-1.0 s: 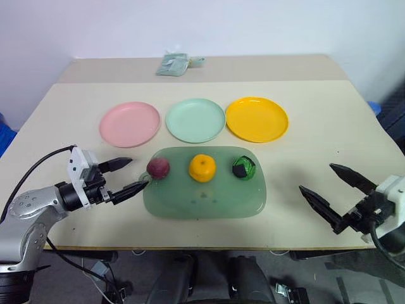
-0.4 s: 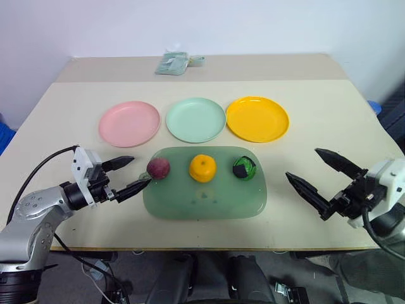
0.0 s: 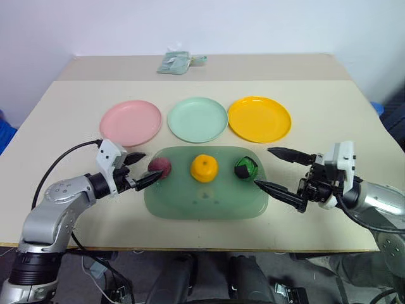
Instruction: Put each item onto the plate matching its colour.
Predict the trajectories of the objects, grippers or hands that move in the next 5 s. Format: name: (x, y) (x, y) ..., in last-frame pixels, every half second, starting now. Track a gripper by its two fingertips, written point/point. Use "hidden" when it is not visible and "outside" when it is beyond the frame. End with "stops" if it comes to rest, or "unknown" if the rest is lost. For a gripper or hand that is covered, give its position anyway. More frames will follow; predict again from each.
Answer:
purple-red round fruit: (159, 168) (154, 161) (139, 144) (125, 127) (126, 131) (122, 132) (122, 132) (121, 133) (113, 135) stops
orange fruit: (204, 168) (204, 168) (204, 167) (204, 167) (204, 167) (201, 167) (203, 144) (234, 95) (243, 112) (249, 117) (247, 117)
green ball with black patch: (246, 168) (245, 168) (245, 167) (244, 167) hidden hidden (242, 166) (241, 166) (234, 164) stops
left gripper: (146, 154)/(163, 171) (147, 155)/(164, 166) (133, 139)/(148, 142) (118, 123)/(133, 118) (140, 149)/(154, 171) (147, 168)/(153, 199) (149, 161)/(160, 187) (154, 150)/(171, 172) (152, 151)/(171, 172) (160, 153)/(177, 175) (161, 171)/(166, 201)
right gripper: (267, 149)/(253, 181) (259, 151)/(248, 183) (257, 137)/(242, 167) (256, 123)/(237, 151) (213, 139)/(197, 163) (204, 154)/(193, 174) (207, 134)/(194, 153) (237, 89)/(222, 101) (244, 102)/(230, 114) (266, 99)/(245, 112) (247, 145)/(226, 163)

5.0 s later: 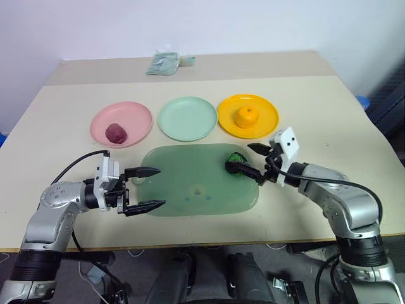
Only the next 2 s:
green ball with black patch: (236, 164) (237, 160) (214, 142) (191, 125) (192, 127)
left gripper: (161, 171)/(166, 201) (162, 174)/(168, 206) (153, 168)/(167, 193) (144, 163)/(165, 181) (146, 156)/(165, 179)
right gripper: (247, 145)/(226, 163) (237, 148)/(225, 161) (214, 133)/(201, 145) (190, 118)/(177, 129) (250, 127)/(230, 148)

